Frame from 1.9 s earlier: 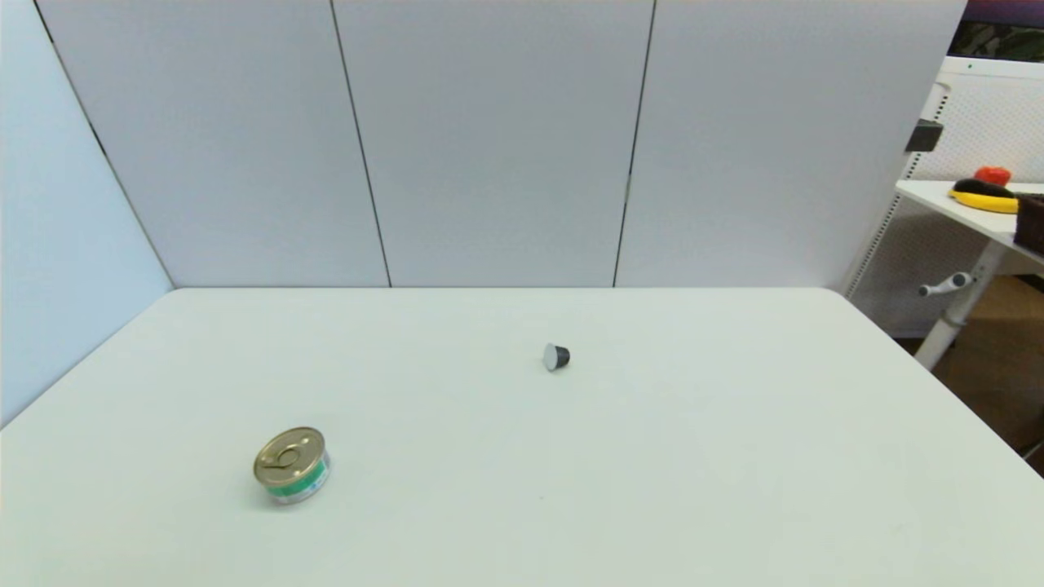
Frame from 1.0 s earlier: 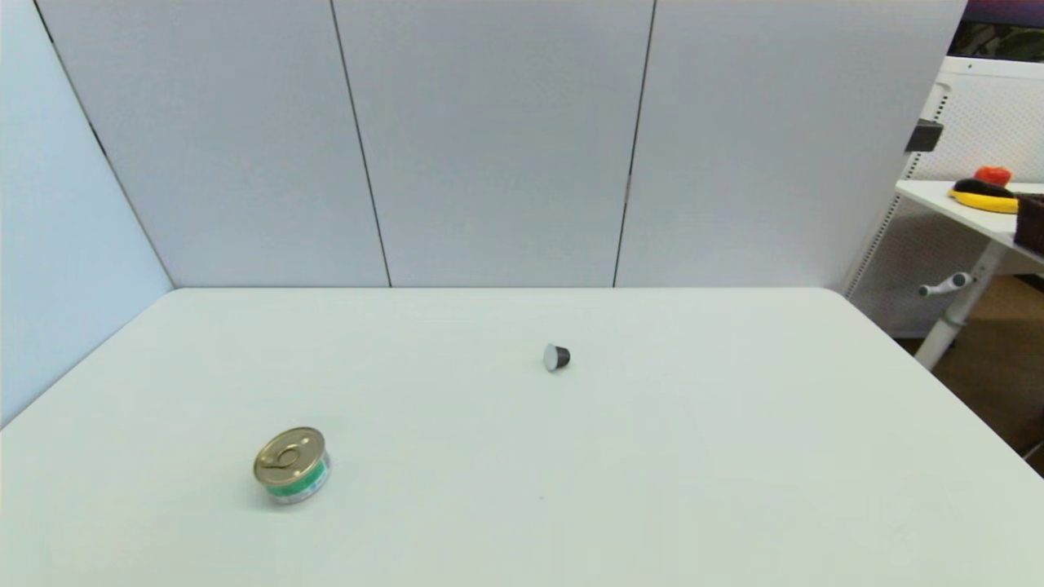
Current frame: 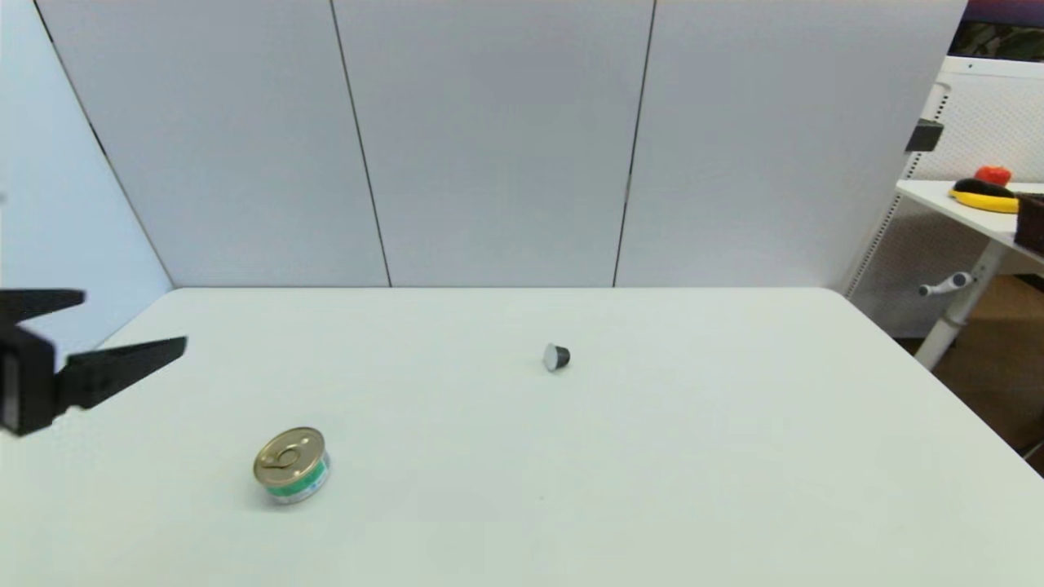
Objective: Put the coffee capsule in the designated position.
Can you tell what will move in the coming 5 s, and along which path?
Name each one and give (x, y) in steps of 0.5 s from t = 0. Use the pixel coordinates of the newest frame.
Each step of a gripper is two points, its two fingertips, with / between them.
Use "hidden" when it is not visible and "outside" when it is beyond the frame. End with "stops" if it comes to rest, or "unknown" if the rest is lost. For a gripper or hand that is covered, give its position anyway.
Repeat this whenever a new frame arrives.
robot's left gripper: (86, 303)/(184, 348) (380, 224)/(423, 269) (506, 251)/(532, 296) (537, 304)/(550, 356) (545, 321)/(560, 378) (553, 321)/(573, 373) (557, 315)/(580, 363) (541, 322)/(565, 369) (542, 311)/(570, 355) (544, 312)/(574, 356) (545, 322)/(574, 368)

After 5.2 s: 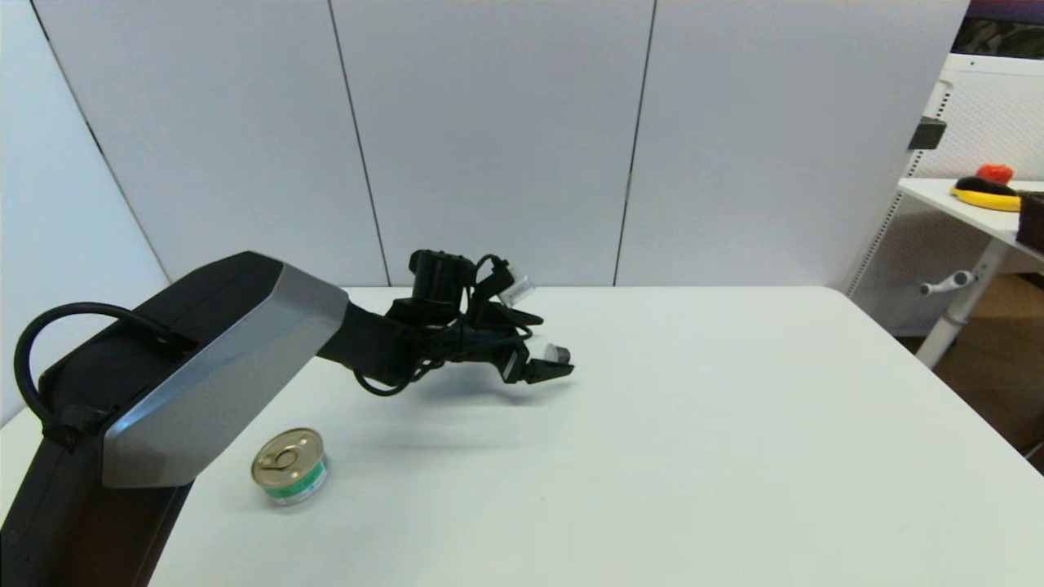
black coffee capsule with silver lid: (556, 357) (556, 357) (556, 357) (556, 357) (556, 357) (556, 356) (556, 351) (524, 332) (420, 309) (291, 329) (188, 390)
robot's left gripper: (546, 321)/(577, 367) (559, 327)/(591, 373) (557, 335)/(588, 381) (556, 333)/(588, 378) (555, 334)/(587, 379) (561, 342)/(581, 371) (566, 349)/(576, 362) (544, 325)/(554, 338) (433, 302)/(444, 314) (304, 319)/(317, 328) (201, 377)/(219, 383)

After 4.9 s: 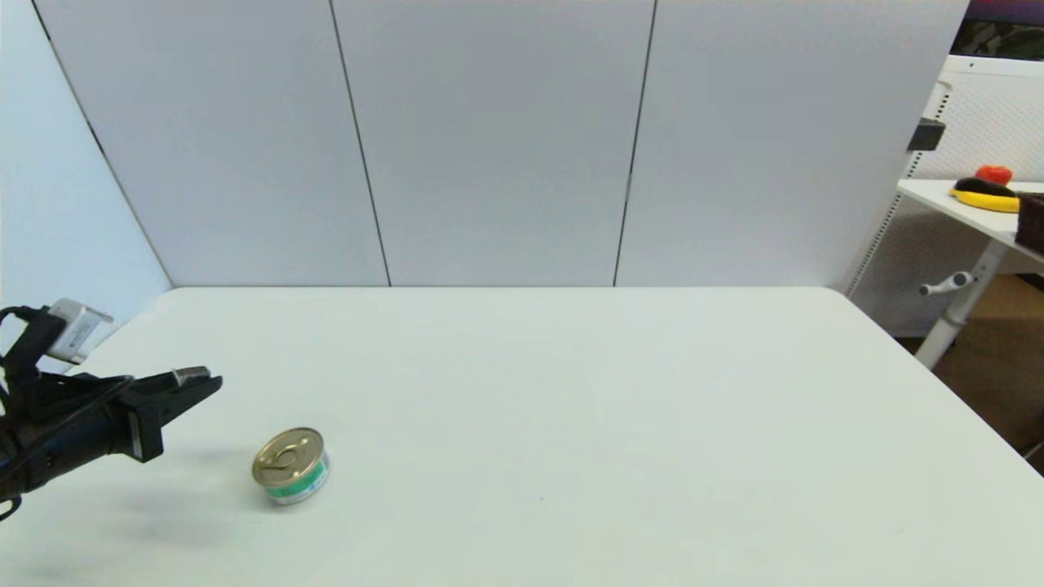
black coffee capsule with silver lid: (193, 382) (159, 440) (163, 466) (169, 469) (172, 471) (191, 480) stops
robot's left gripper: (210, 372)/(228, 379) (177, 431)/(197, 436) (181, 455)/(201, 459) (187, 460)/(207, 464) (188, 459)/(208, 463) (183, 449)/(220, 458) (161, 407)/(217, 422) (89, 312)/(168, 327) (42, 318)/(141, 344) outside/(65, 456) outside/(82, 571)

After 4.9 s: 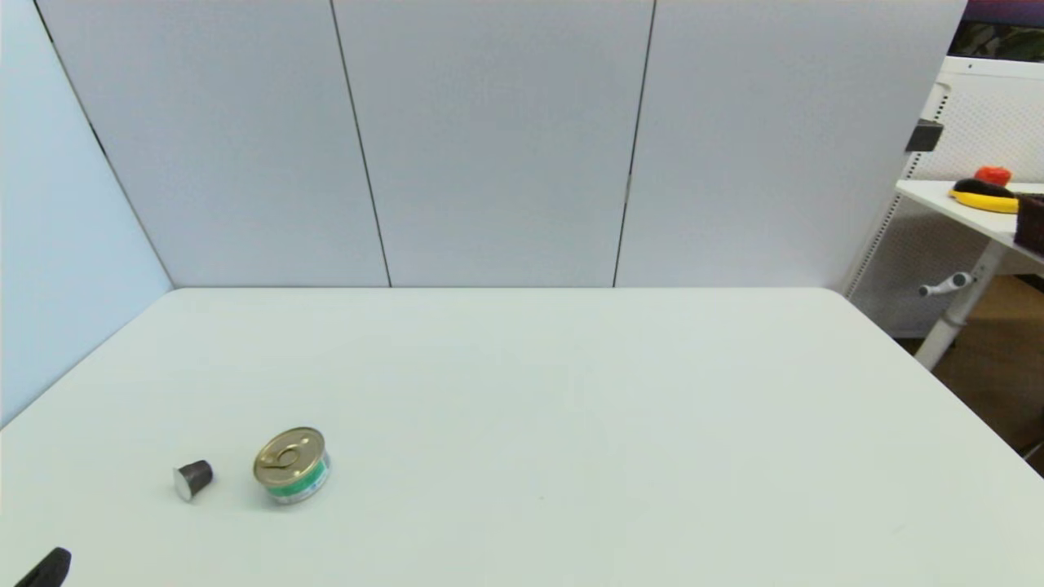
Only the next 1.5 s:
robot's left gripper: outside/(64, 549) outside outside outside

